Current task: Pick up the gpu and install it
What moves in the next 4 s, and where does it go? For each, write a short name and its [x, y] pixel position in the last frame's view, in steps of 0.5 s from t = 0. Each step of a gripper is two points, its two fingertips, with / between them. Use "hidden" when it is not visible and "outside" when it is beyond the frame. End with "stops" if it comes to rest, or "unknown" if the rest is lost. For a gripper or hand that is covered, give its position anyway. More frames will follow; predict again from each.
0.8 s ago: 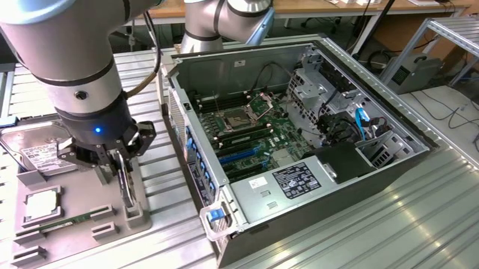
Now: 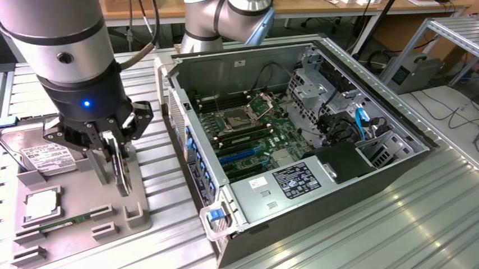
slim graphics card: [119, 166] [116, 159] [114, 153] [112, 146] [110, 140] [109, 134] [107, 130] [105, 124] [103, 118]
black two-finger gripper: [109, 160]/[124, 156] [106, 153]/[122, 149] [103, 147]/[119, 143] [100, 140]/[117, 137] [97, 134]/[116, 130] [95, 128]/[114, 124] [93, 124]/[113, 120] [90, 118]/[111, 114] [87, 111]/[109, 107]

